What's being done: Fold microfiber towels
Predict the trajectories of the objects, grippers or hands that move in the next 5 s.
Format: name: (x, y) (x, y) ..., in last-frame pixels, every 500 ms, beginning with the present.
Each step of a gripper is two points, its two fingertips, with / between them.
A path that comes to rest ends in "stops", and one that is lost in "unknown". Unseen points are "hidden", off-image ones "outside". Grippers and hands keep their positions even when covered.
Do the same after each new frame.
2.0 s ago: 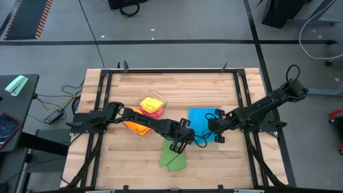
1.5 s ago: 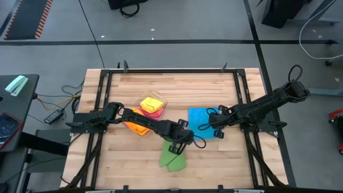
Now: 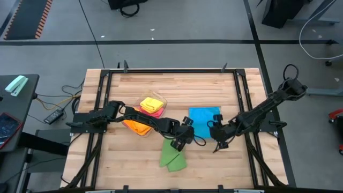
blue microfiber towel: (204, 123) (204, 123) (204, 123) (204, 123) (204, 123) (204, 123) (205, 124) (205, 124) (206, 130) (207, 137) (209, 140)
robot's left gripper: (190, 132)/(188, 137) (192, 126)/(186, 132) (190, 129)/(186, 131) (193, 129)/(188, 132) (191, 127)/(188, 130) (191, 128)/(191, 129) (192, 131)/(192, 131) (192, 131)/(191, 131) (189, 135)/(188, 138) (189, 138)/(188, 141) (193, 140)/(193, 141)
robot's right gripper: (211, 136)/(210, 130) (211, 138)/(210, 130) (210, 138)/(209, 130) (210, 137)/(209, 129) (209, 138)/(208, 129) (206, 142)/(204, 134) (205, 140)/(203, 134) (204, 137)/(203, 131) (206, 141)/(205, 140) (215, 155)/(215, 155) (214, 150)/(214, 150)

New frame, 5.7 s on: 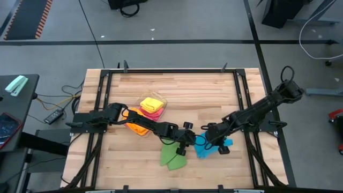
blue microfiber towel: (212, 144) (211, 142) (210, 142) (210, 142) (209, 142) (208, 142) (206, 141) (203, 141) stops
robot's right gripper: (211, 147)/(211, 146) (208, 140)/(208, 139) (207, 138)/(206, 135) (209, 137)/(208, 132) (210, 141)/(209, 136) (206, 141)/(205, 136) (206, 139)/(204, 134) (210, 138)/(209, 133) (215, 127)/(215, 122) (213, 150)/(211, 144) (217, 151)/(216, 148)

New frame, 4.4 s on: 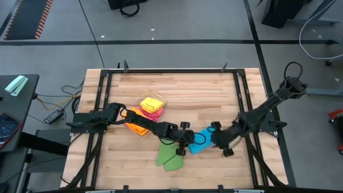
blue microfiber towel: (202, 140) (203, 140) (202, 139) (199, 132) (198, 133) (198, 132) (198, 132) (199, 131) stops
robot's left gripper: (190, 141)/(190, 143) (191, 141)/(191, 143) (191, 141)/(191, 144) (193, 143)/(192, 145) (194, 147)/(192, 151) (193, 142)/(190, 149) (192, 142)/(190, 147) (190, 142)/(190, 142) (191, 144)/(191, 144) (196, 138)/(196, 138) (195, 136)/(195, 137)
robot's right gripper: (212, 146)/(210, 140) (217, 152)/(216, 148) (217, 143)/(217, 140) (210, 123)/(210, 121) (213, 120)/(213, 119) (210, 126)/(211, 124) (209, 131)/(209, 129) (205, 141)/(205, 139) (198, 136)/(198, 134) (199, 136)/(199, 134) (201, 132)/(201, 130)

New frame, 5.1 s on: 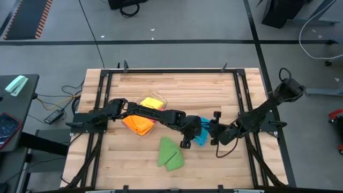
robot's left gripper: (195, 137)/(195, 138) (195, 137)/(195, 138) (198, 132)/(197, 134) (199, 124)/(199, 125) (202, 120)/(202, 121) (203, 114)/(202, 122) (201, 115)/(201, 123) (200, 116)/(200, 124) (200, 116)/(200, 124) (202, 125)/(201, 131) (198, 123)/(197, 131)
robot's right gripper: (202, 127)/(202, 126) (206, 115)/(206, 114) (207, 120)/(207, 119) (207, 121)/(207, 120) (206, 121)/(207, 120) (206, 122)/(207, 120) (210, 121)/(210, 119) (206, 129)/(206, 127) stops

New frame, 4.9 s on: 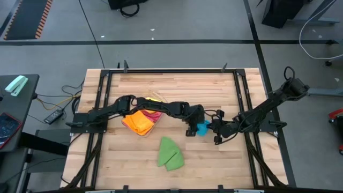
blue microfiber towel: (202, 128) (202, 128) (201, 129) (201, 129) (202, 129) (202, 129) (202, 130) (203, 131) hidden (162, 104) (157, 99)
robot's left gripper: (198, 123)/(197, 130) (198, 123)/(197, 132) (197, 124)/(196, 132) (198, 124)/(197, 132) (199, 126)/(197, 134) (200, 127)/(197, 138) (200, 123)/(198, 133) (198, 130)/(198, 133) (181, 124)/(181, 126) (158, 104)/(159, 106) (153, 96)/(153, 97)
robot's right gripper: (207, 127)/(207, 125) (207, 137)/(206, 133) (207, 132)/(203, 126) (206, 126)/(203, 123) (204, 129)/(204, 128) (207, 132)/(207, 132) (204, 133)/(204, 131) (204, 135)/(203, 132) (208, 135)/(207, 127) (206, 128)/(206, 120) (206, 128)/(206, 121)

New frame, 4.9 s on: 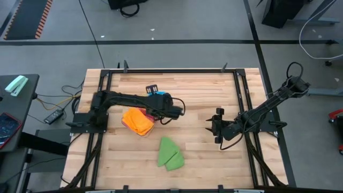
blue microfiber towel: (157, 99) hidden (143, 93) (147, 102) (150, 108) stops
robot's left gripper: (154, 98)/(154, 99) (141, 92)/(142, 93) (140, 93)/(140, 94) (149, 107)/(150, 107) (150, 111)/(151, 112) (150, 113)/(151, 114) (149, 110)/(152, 114) (149, 111)/(152, 117) (148, 97)/(152, 104) (151, 98)/(154, 105) (153, 101)/(155, 106)

